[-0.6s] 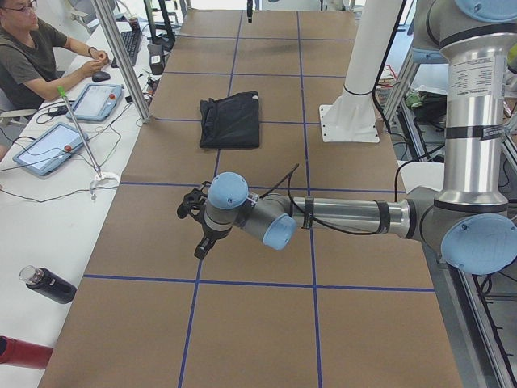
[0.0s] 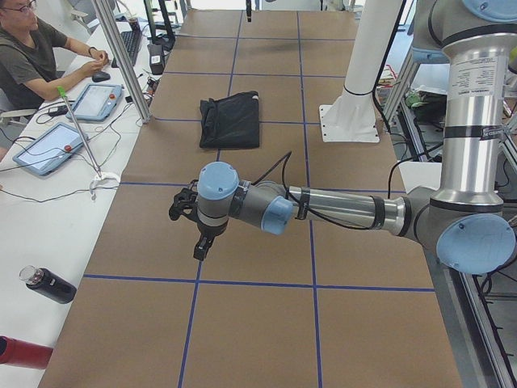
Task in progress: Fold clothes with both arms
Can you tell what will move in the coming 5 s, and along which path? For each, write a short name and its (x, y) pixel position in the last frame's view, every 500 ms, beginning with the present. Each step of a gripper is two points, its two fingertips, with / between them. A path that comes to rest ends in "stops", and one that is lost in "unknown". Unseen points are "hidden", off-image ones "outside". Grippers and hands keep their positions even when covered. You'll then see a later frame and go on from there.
robot's left gripper: (203, 255)/(216, 229) (203, 253)/(216, 228) (200, 250)/(214, 225) (202, 251)/(216, 226) (205, 253)/(219, 228) (205, 252)/(218, 227) (209, 257)/(222, 231) (214, 260)/(226, 234) (211, 257)/(224, 232) stops
robot's right gripper: (251, 21)/(251, 14) (252, 22)/(251, 15) (254, 20)/(252, 13) (255, 20)/(253, 13) (253, 19)/(252, 12) (252, 19)/(252, 13) (252, 19)/(251, 13) (251, 19)/(251, 12) (256, 12)/(256, 6) (262, 11)/(262, 5) (263, 12)/(263, 6)

